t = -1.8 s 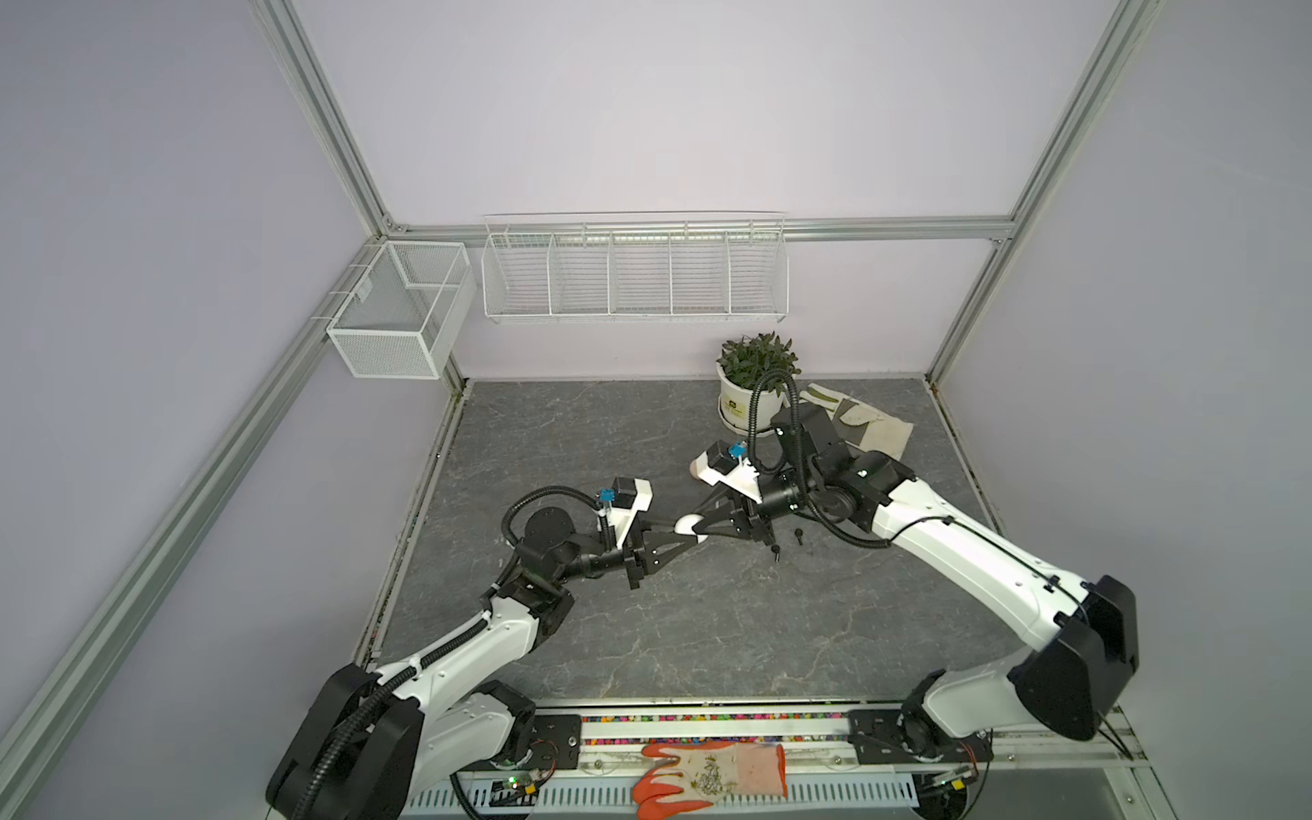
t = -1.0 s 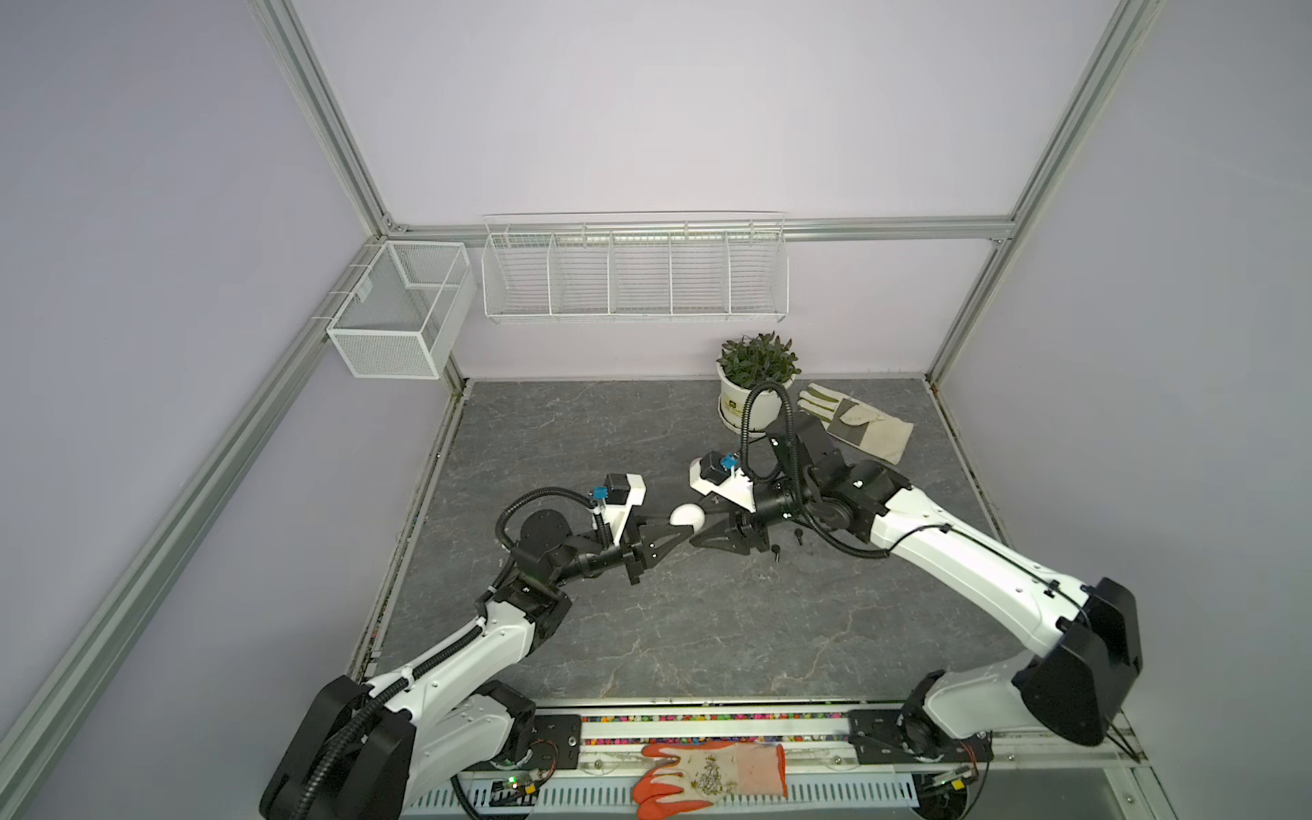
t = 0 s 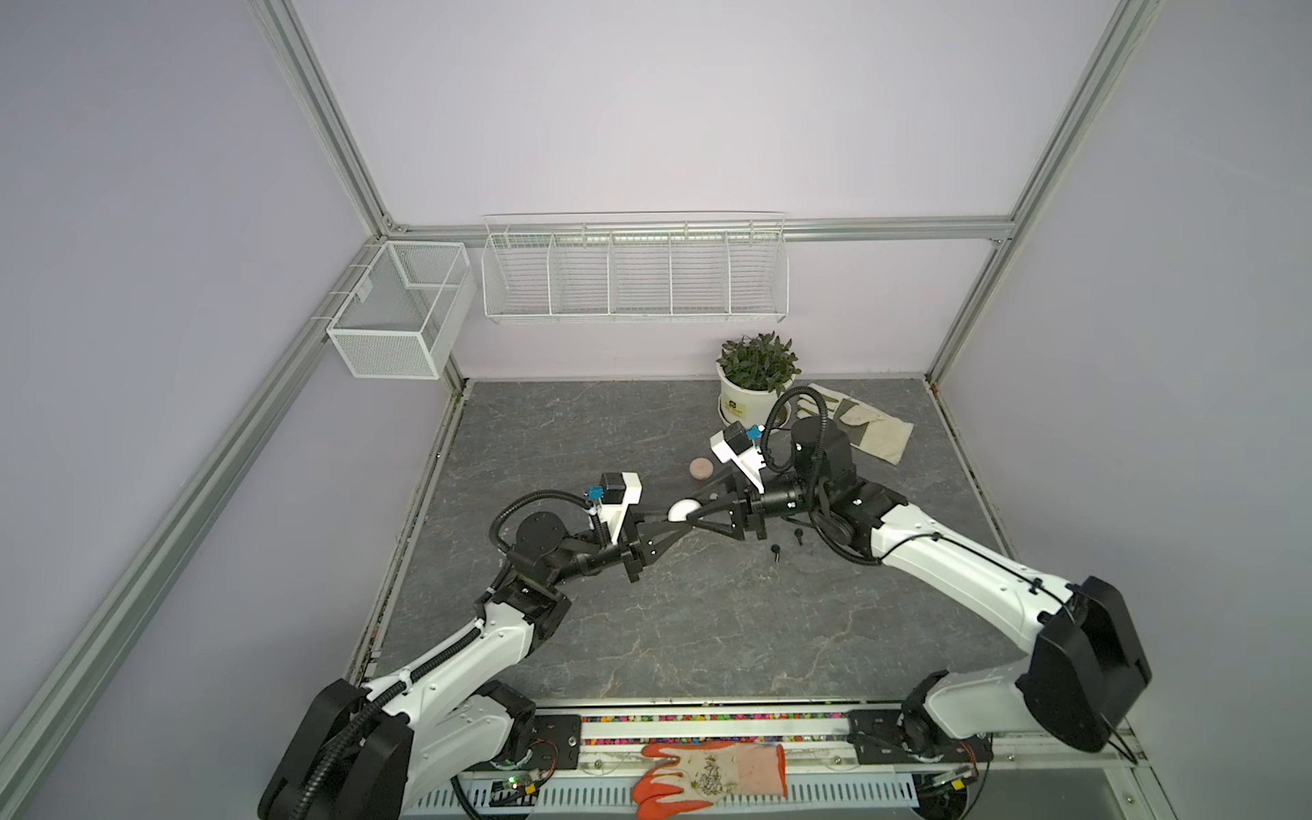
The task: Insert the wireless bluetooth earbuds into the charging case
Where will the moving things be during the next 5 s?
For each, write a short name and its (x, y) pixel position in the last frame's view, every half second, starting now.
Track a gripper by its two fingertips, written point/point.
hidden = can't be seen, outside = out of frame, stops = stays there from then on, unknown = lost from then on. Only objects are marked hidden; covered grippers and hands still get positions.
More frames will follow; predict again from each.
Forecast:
robot's left gripper: (685, 513)/(689, 523) (685, 512)/(689, 522) (683, 509)/(687, 518) (680, 505)/(685, 514) (680, 505)/(685, 513) (681, 506)/(685, 514) (681, 507)/(685, 516) (681, 509)/(685, 517) (670, 498)/(685, 516) (647, 487)/(671, 506) (609, 480)/(639, 488)
robot's right gripper: (687, 520)/(687, 502) (686, 516)/(685, 506) (684, 518)/(683, 503) (690, 518)/(690, 502) (688, 508)/(687, 494) (686, 504)/(685, 495) (684, 511)/(684, 499) (684, 512)/(684, 502) (683, 509)/(684, 501) (683, 499)/(685, 493) (671, 497)/(675, 493)

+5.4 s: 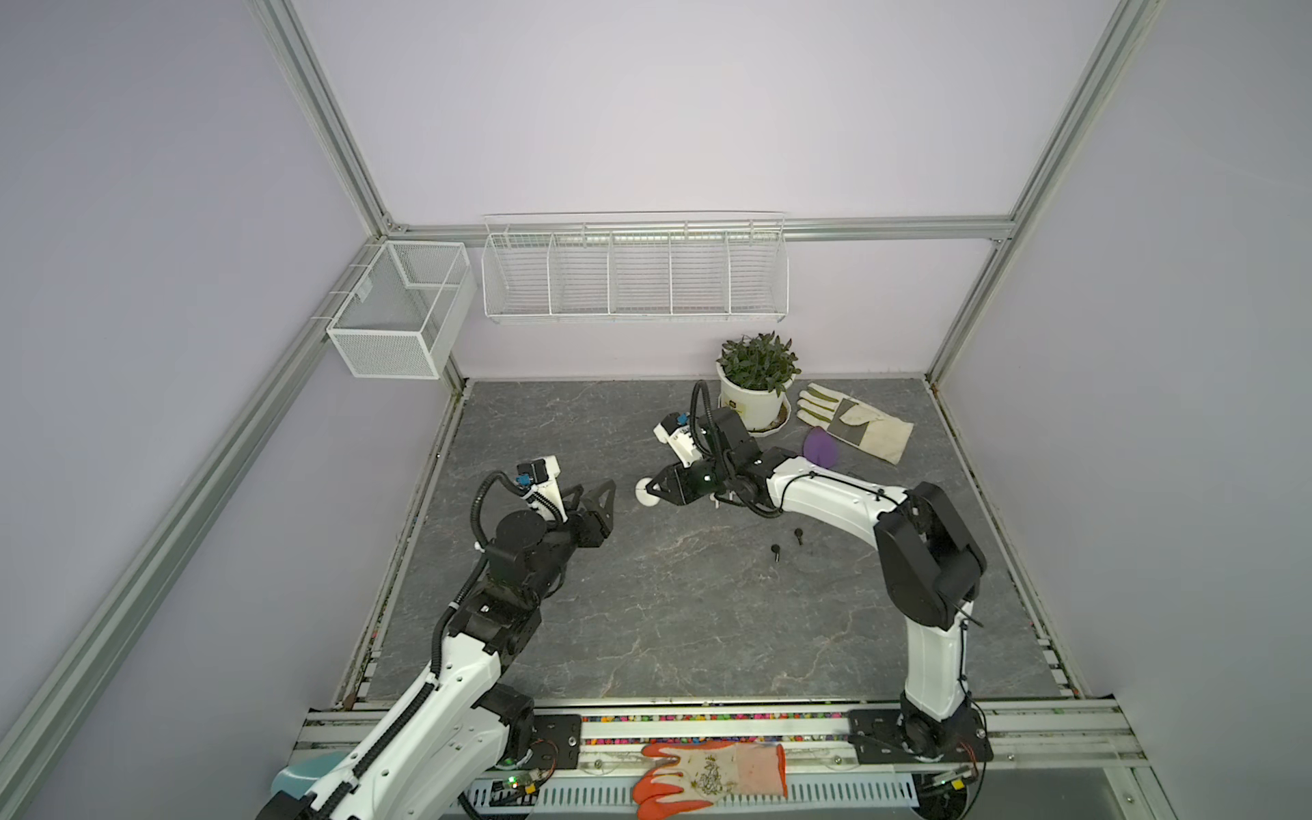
white round charging case: (648, 492) (636, 504) (623, 504) (626, 506) (626, 508) (625, 508) (623, 506) (621, 505) stops
robot's left gripper: (581, 486)/(611, 483) (568, 495)/(599, 488) (565, 497)/(596, 489) (567, 503)/(597, 494) (564, 506)/(594, 497) (559, 509)/(589, 498) (559, 510)/(588, 499) (558, 511)/(588, 500) stops
robot's right gripper: (648, 489)/(653, 487) (634, 502)/(640, 501) (621, 500)/(629, 499) (623, 508)/(637, 506) (629, 512)/(652, 495) (623, 522)/(642, 494) (621, 520)/(635, 499) (621, 517)/(633, 500) (609, 511)/(620, 494) (609, 517)/(624, 493) (622, 514)/(639, 488)

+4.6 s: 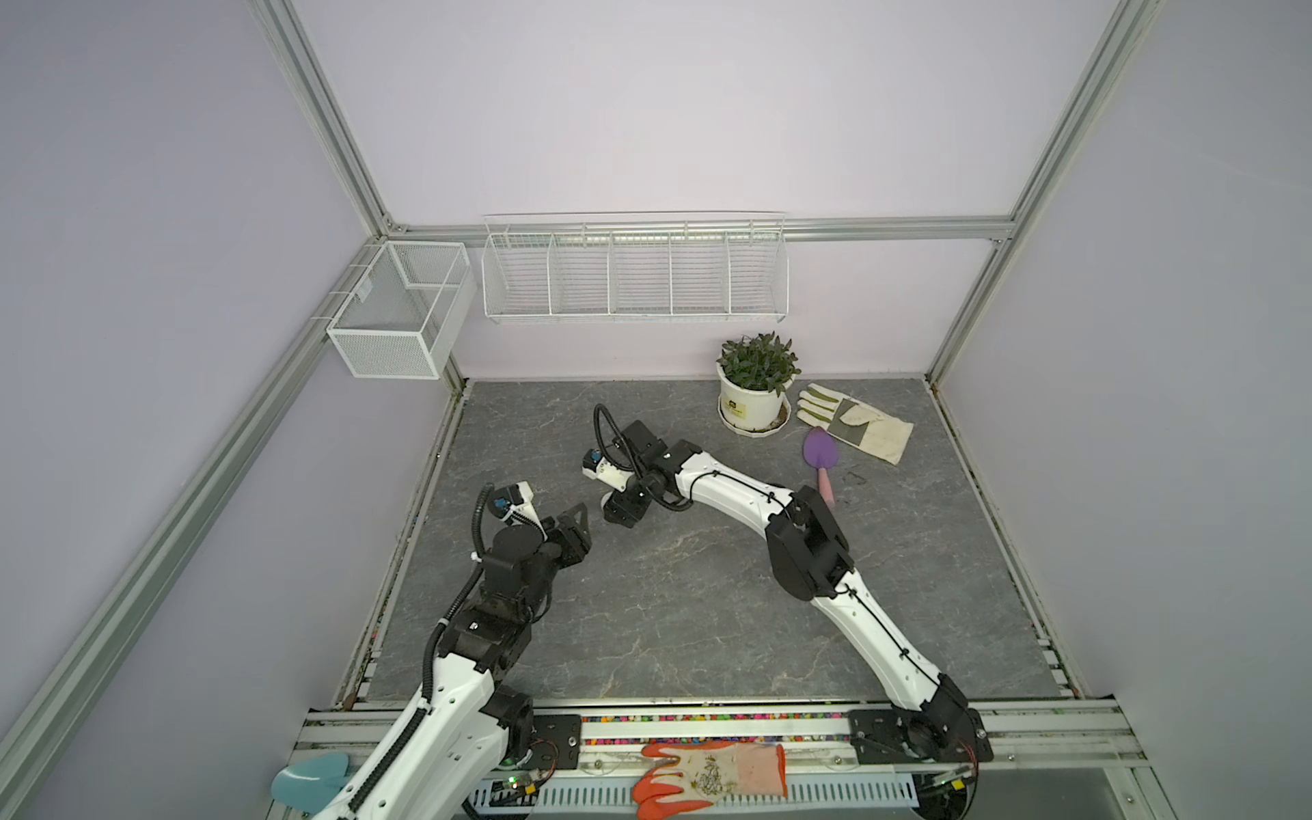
robot's left gripper: (552, 518)/(582, 507) (554, 519)/(584, 507) (574, 525)/(604, 514) (579, 522)/(609, 511) (579, 521)/(609, 510) (576, 519)/(607, 508) (571, 523)/(601, 512) (591, 532)/(619, 529) (624, 523)/(650, 531) (647, 496)/(668, 503) (664, 472)/(679, 479)
robot's right gripper: (609, 518)/(624, 492) (630, 506)/(647, 479) (702, 470)/(728, 452) (690, 474)/(716, 458) (692, 473)/(712, 462) (688, 476)/(707, 466) (683, 501)/(702, 491) (666, 503)/(687, 497) (660, 474)/(681, 475) (655, 467)/(677, 471) (655, 461)/(677, 464)

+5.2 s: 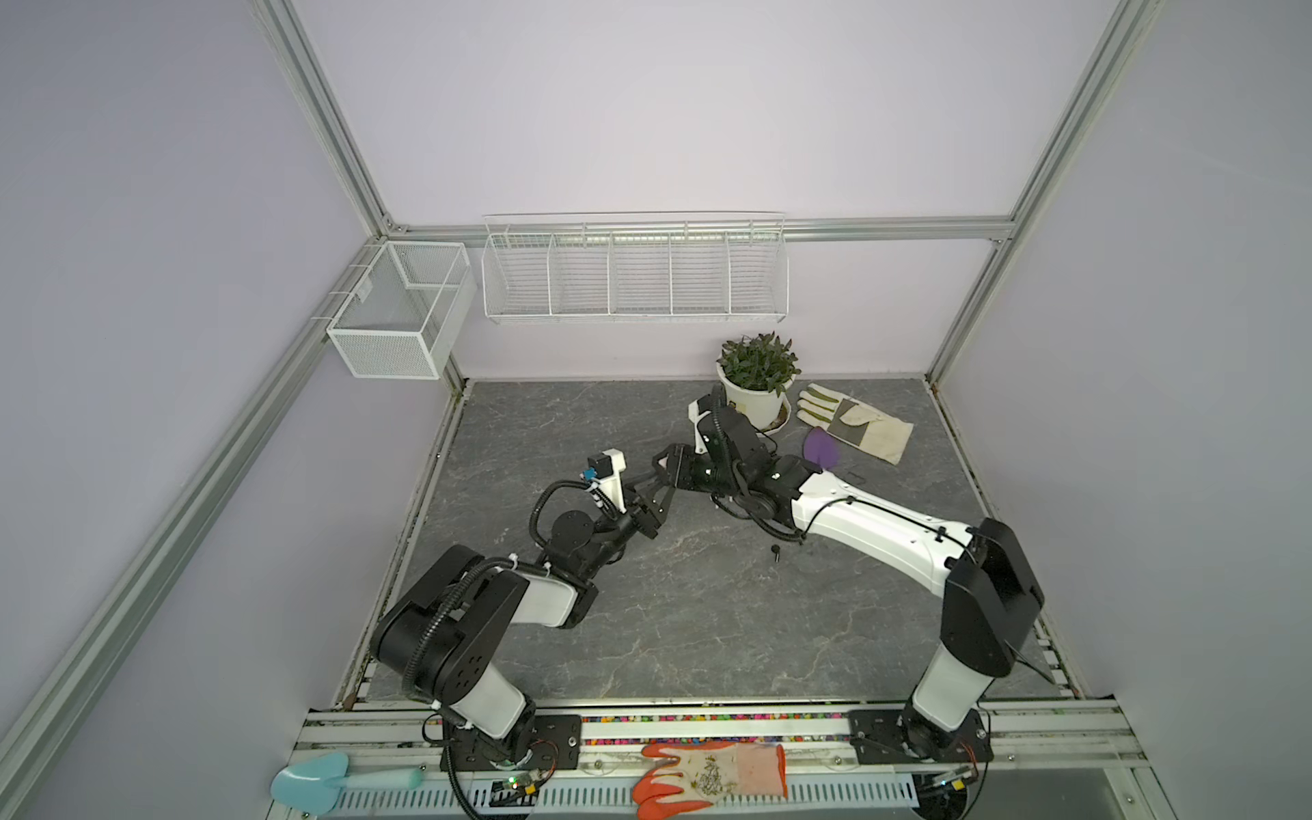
pink round charging case: hidden hidden (670, 453) (675, 456) (679, 462) (679, 466) (677, 469) (691, 476) (696, 483) stops
robot's left gripper: (666, 472)/(678, 478) (666, 467)/(676, 471) (668, 465)/(675, 468) (670, 463)/(675, 466) (673, 475)/(677, 478) (675, 476)/(678, 480) (676, 477)/(680, 483) (684, 487)/(693, 504) (689, 485)/(697, 506) stops
robot's right gripper: (655, 461)/(676, 464) (654, 457)/(675, 461) (656, 454)/(677, 458) (683, 432)/(704, 426) (693, 469)/(698, 459) (683, 471)/(684, 463) (682, 470)/(682, 466) (697, 478)/(698, 472) (704, 491)/(705, 485) stops

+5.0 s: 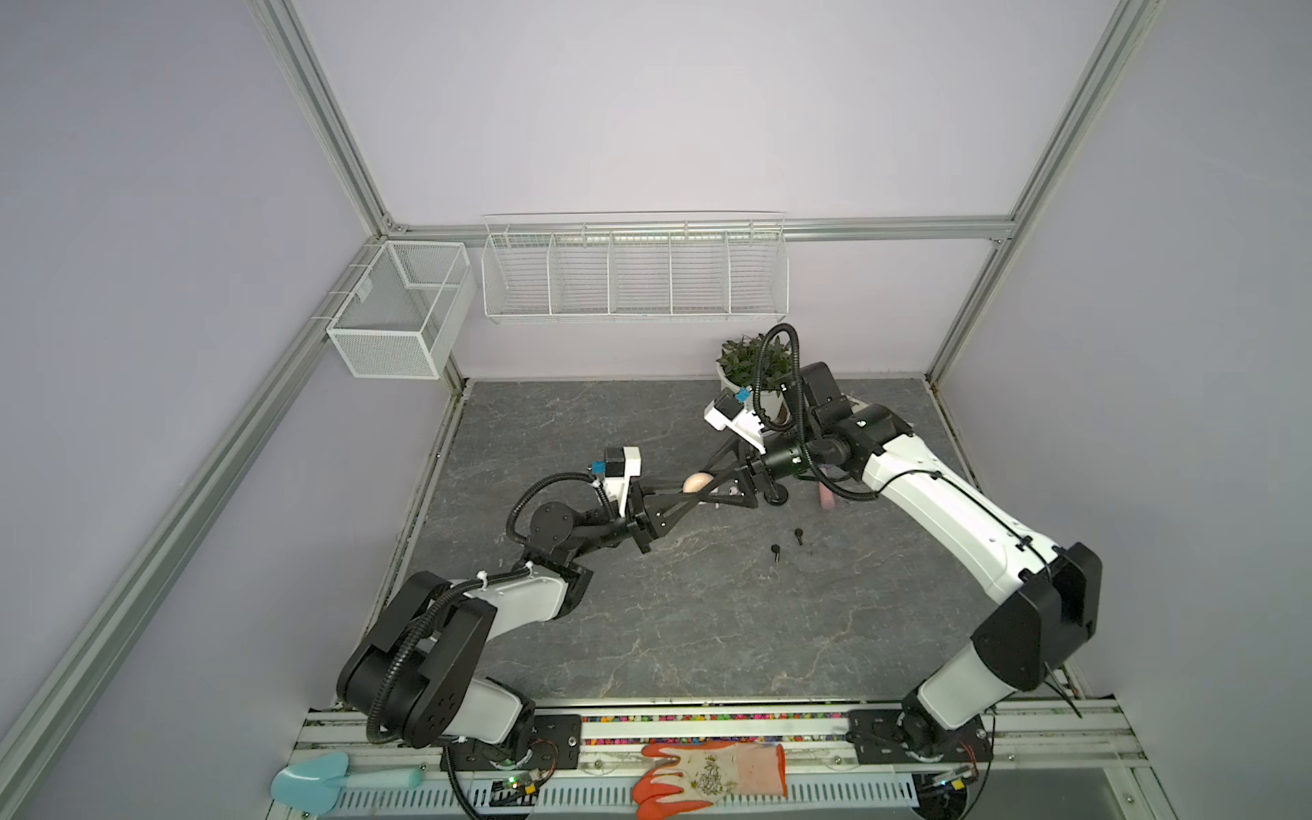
robot's right gripper: (699, 497)/(702, 476) (726, 503)/(730, 465) (704, 497)/(709, 461) (701, 497)/(706, 461) (701, 490)/(707, 454) (702, 476)/(712, 439) (730, 454)/(753, 437) (711, 489)/(729, 481) (705, 495)/(721, 488) stops

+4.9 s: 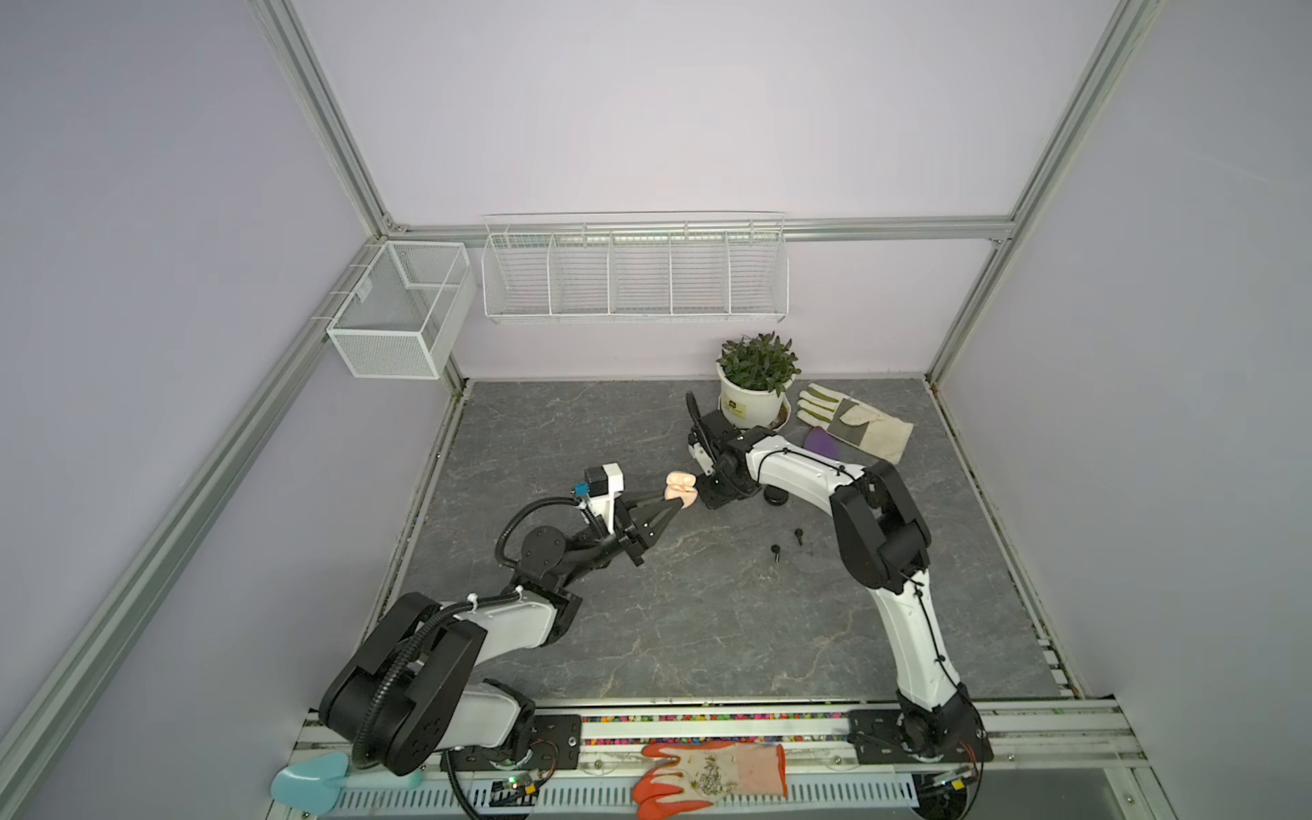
pink round charging case: (681, 488) (679, 488) (676, 488) (673, 488) (668, 483) (663, 469) (666, 448) stops
robot's left gripper: (675, 493)/(680, 500) (674, 495)/(678, 502) (671, 494)/(676, 501) (669, 494)/(674, 500) (661, 487)/(666, 493) (658, 477)/(664, 483) (662, 452)/(669, 459) stops
robot's right gripper: (708, 499)/(719, 494) (709, 499)/(717, 495) (710, 499)/(717, 496) (712, 502)/(719, 499) (712, 496)/(719, 492) (713, 480)/(721, 477) (714, 433)/(723, 428) (691, 428)/(699, 422) (672, 424)/(679, 419) (667, 429)/(674, 425) (663, 431)/(670, 426)

